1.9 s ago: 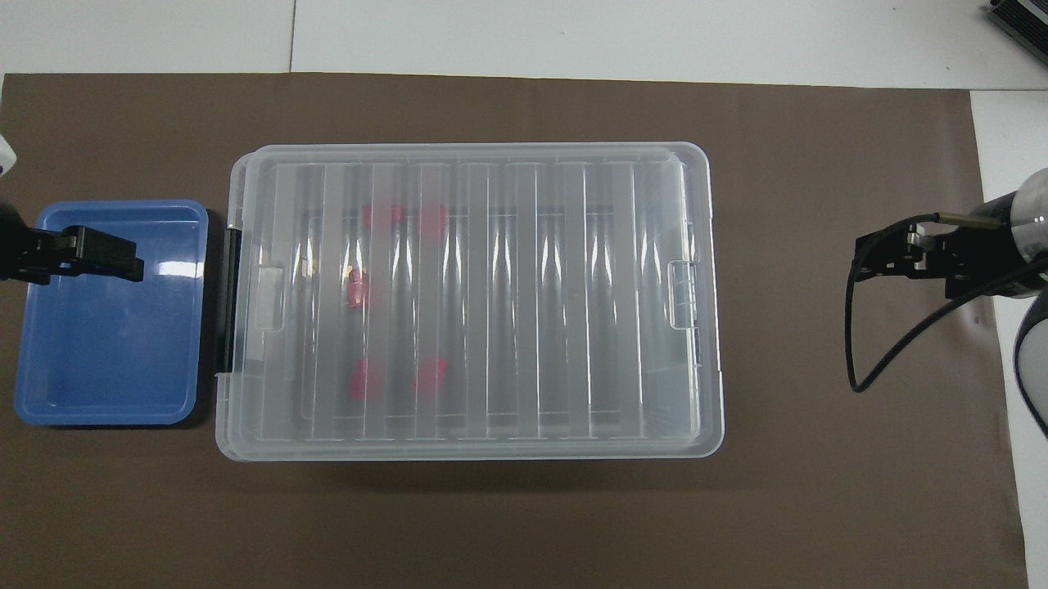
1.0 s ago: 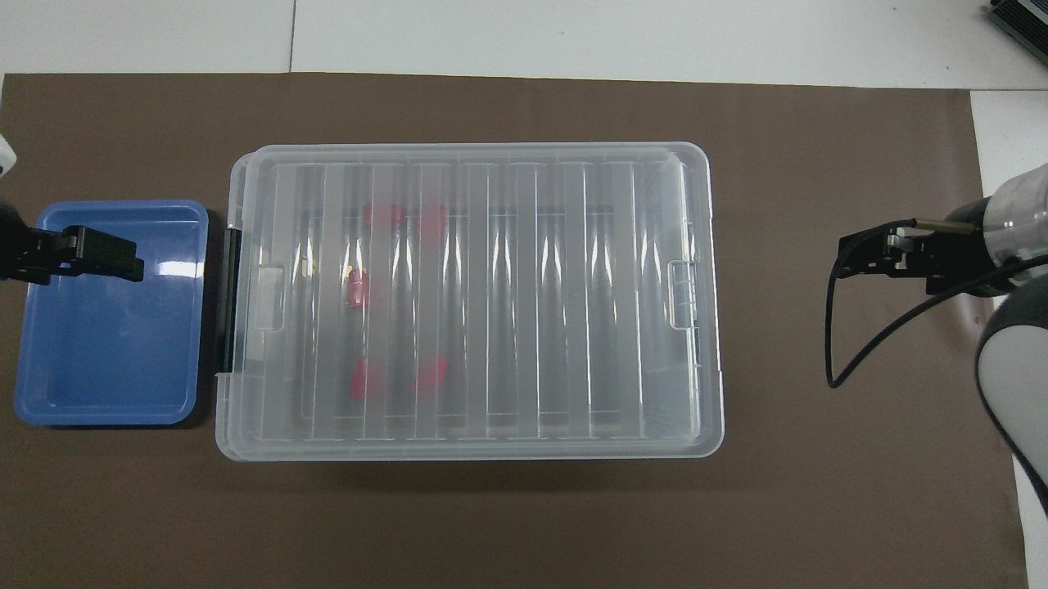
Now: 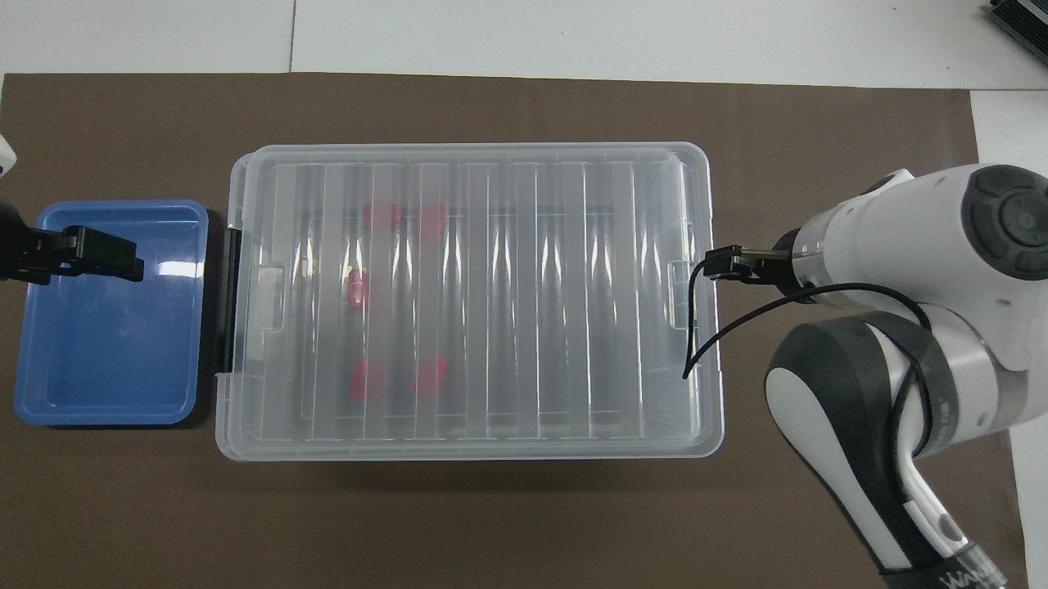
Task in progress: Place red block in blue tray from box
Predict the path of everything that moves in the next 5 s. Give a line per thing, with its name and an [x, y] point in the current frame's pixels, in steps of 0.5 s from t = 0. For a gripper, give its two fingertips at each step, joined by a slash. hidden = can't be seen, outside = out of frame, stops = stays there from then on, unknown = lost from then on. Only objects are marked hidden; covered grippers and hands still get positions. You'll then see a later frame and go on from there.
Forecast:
clear plastic box lid: [477, 301] [477, 301] [483, 301] [506, 300] [569, 301] [607, 301] [645, 301] stops
robot's right gripper: [788, 280]/[717, 271] [753, 281]/[684, 275] [768, 286]/[700, 278] [804, 284]/[736, 274] [860, 295]/[792, 283] [918, 298]/[849, 285] [938, 300]/[869, 286] [940, 294]/[871, 281] [926, 284]/[853, 273] [935, 270]/[854, 260] [966, 269]/[879, 259]

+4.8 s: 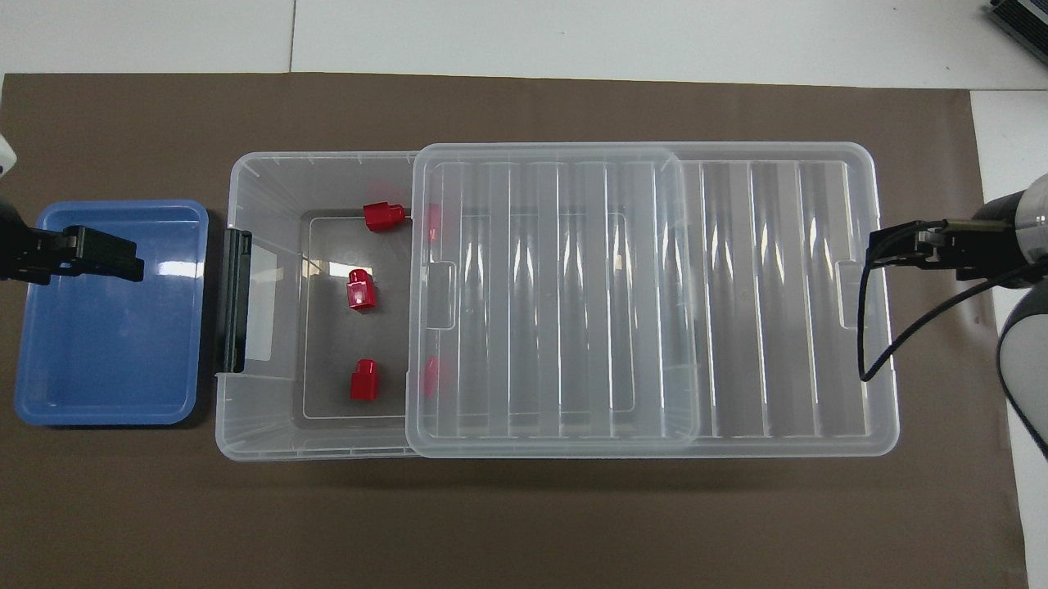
robot's left gripper: [131, 269]/[43, 273] [131, 269]/[43, 273] [139, 267]/[51, 273] [287, 267]/[208, 286] [352, 283]/[285, 297] [371, 279]/[311, 295] [383, 277]/[327, 292] [386, 277]/[330, 290] [382, 279]/[340, 289] [373, 282]/[352, 287] [358, 268]/[335, 273]
robot's right gripper: [957, 269]/[871, 259] [993, 274]/[901, 262] [999, 282]/[907, 269] [997, 297]/[904, 284] stops

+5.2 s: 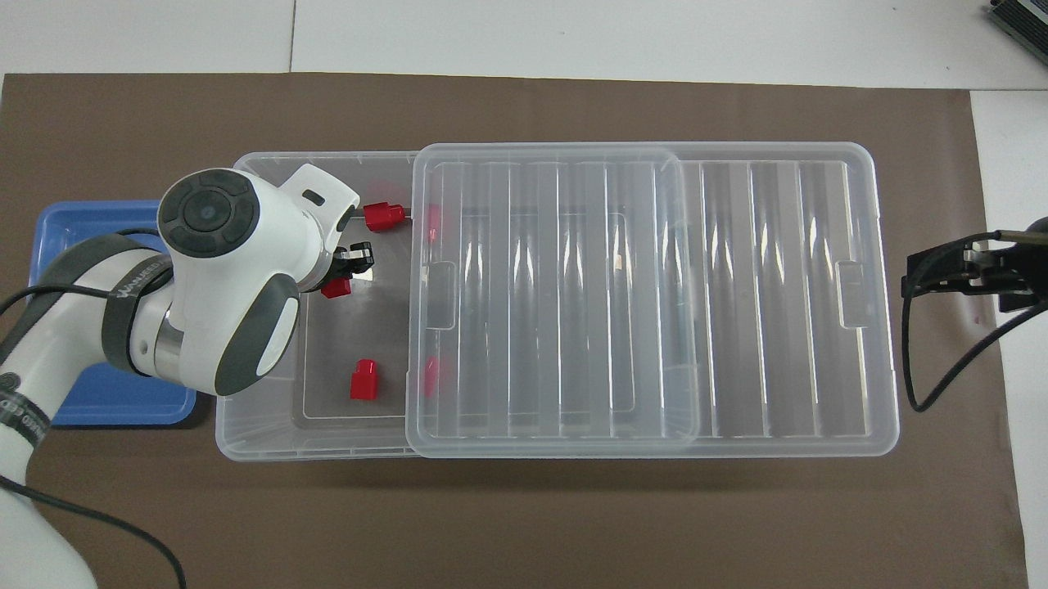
clear plastic box lid: [650, 301] [650, 301] [650, 301] [650, 301] [650, 301] [650, 301] [640, 301] [606, 301] [554, 301] [519, 301] [493, 301]
red block: [334, 276] [248, 278] [65, 273] [45, 265] [69, 256] [99, 265] [125, 274] [139, 276] stops
robot's left gripper: [345, 268]/[321, 273] [265, 270]/[236, 273] [60, 276]/[29, 271] [69, 253]/[41, 248] [77, 253]/[50, 252] [126, 261]/[103, 262] [132, 273]/[110, 275] [152, 270]/[130, 271] [165, 271]/[127, 273] [143, 265]/[77, 267] [80, 307]/outside
robot's right gripper: [1001, 301]/[908, 288] [1001, 301]/[908, 288] [1002, 291]/[916, 277] [977, 268]/[967, 266] [959, 277]/[958, 277] [928, 287]/[927, 287] [887, 284]/[886, 284] [848, 286]/[847, 286] [795, 295]/[794, 295] [753, 305]/[752, 305] [732, 310]/[731, 310]

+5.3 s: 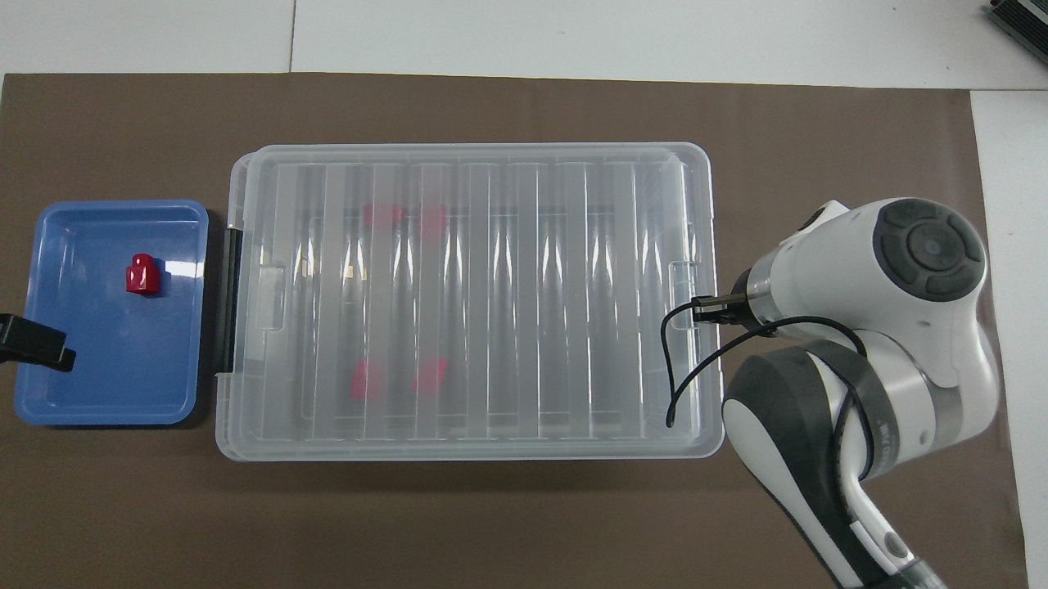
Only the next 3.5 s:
robot's left gripper: [61, 358]/outside [160, 382]/[62, 383] [173, 364]/[75, 367] [181, 350]/[84, 351] [182, 344]/[84, 345] [181, 335]/[87, 337] [216, 317]/[128, 317] [202, 314]/[110, 314]
robot's right gripper: [722, 314]/[721, 314] [709, 318]/[708, 318] [732, 312]/[732, 312] [761, 304]/[757, 303] [872, 284]/[810, 275] [970, 284]/[881, 268] [1001, 283]/[909, 263] [1002, 290]/[910, 270]

